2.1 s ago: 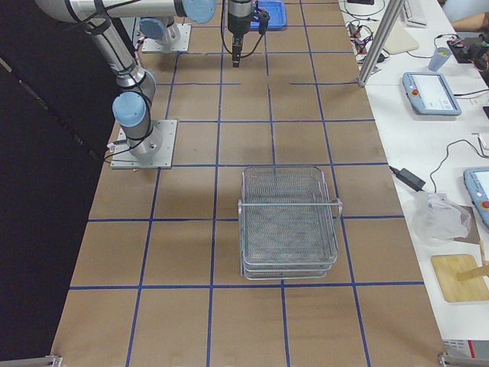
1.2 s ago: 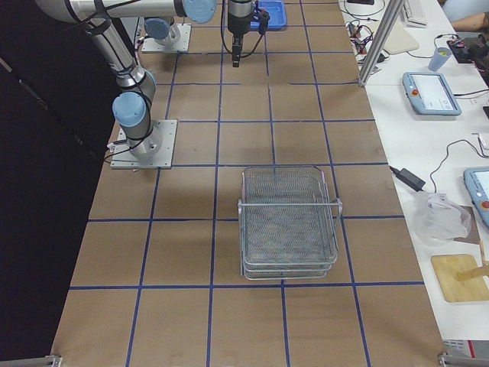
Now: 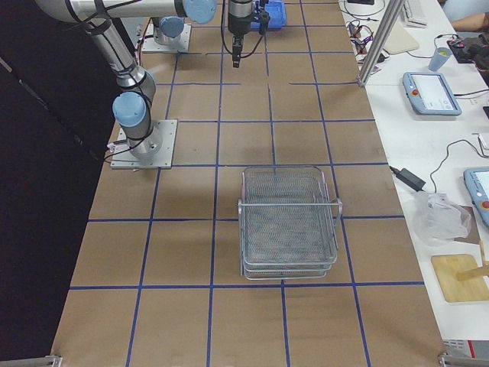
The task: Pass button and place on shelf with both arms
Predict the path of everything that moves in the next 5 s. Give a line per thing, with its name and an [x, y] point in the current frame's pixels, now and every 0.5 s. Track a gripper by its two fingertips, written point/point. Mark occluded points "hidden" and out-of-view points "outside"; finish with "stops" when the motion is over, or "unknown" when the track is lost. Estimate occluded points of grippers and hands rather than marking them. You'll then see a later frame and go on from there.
robot's left gripper: [268, 4]/[264, 12] [265, 11]/[261, 18] [265, 12]/[263, 15] [266, 11]/[265, 13] [274, 20]/[272, 19] [270, 28]/[267, 24] [257, 31]/[253, 26] [260, 29]/[257, 24] stops
robot's right gripper: [238, 52]/[236, 68] [238, 51]/[236, 66] [234, 51]/[242, 66] [237, 48]/[252, 61] [242, 46]/[261, 56] [245, 48]/[266, 55] [245, 43]/[267, 49] [243, 42]/[265, 46] [237, 36]/[260, 38] [239, 36]/[262, 35] [240, 35]/[263, 33]

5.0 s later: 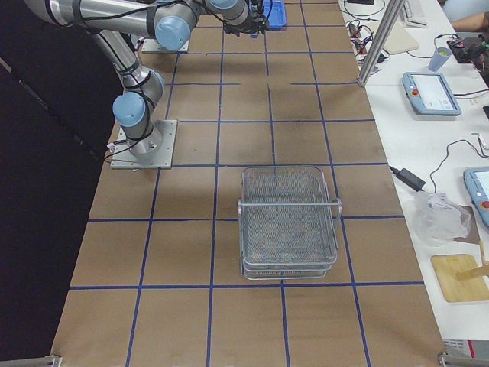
robot's left gripper: [257, 26]/[256, 20] [257, 27]/[256, 20] [257, 26]/[256, 20] [257, 25]/[255, 18] [255, 23]/[253, 16] [247, 26]/[245, 19] [245, 26]/[243, 19] [247, 26]/[245, 19] stops

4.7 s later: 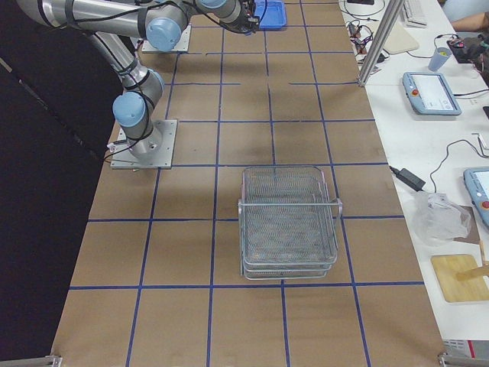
red-capped push button: [248, 27] [248, 26] [251, 31] [257, 54] [268, 95] [278, 135] [282, 164] [279, 174] [279, 176] stops
robot's left gripper: [249, 24]/[247, 17] [248, 23]/[246, 16] [251, 21]/[247, 7] [262, 7]/[263, 2] outside stops
robot's right gripper: [242, 30]/[256, 31] [244, 31]/[254, 31] [245, 34]/[256, 34] [255, 59]/[265, 61] [269, 97]/[278, 102] [271, 138]/[280, 145] [269, 167]/[274, 178] [273, 176]/[273, 187] [275, 170]/[274, 189] [265, 147]/[264, 170] [251, 91]/[246, 111]

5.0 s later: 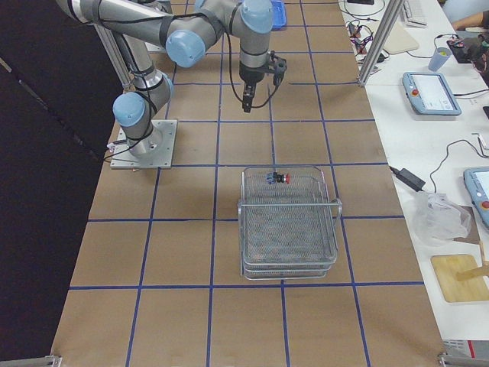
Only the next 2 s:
robot's right gripper: [251, 92]/[247, 112] [238, 59]/[233, 74] [237, 56]/[233, 69] [242, 61]/[238, 75] [241, 62]/[236, 76]

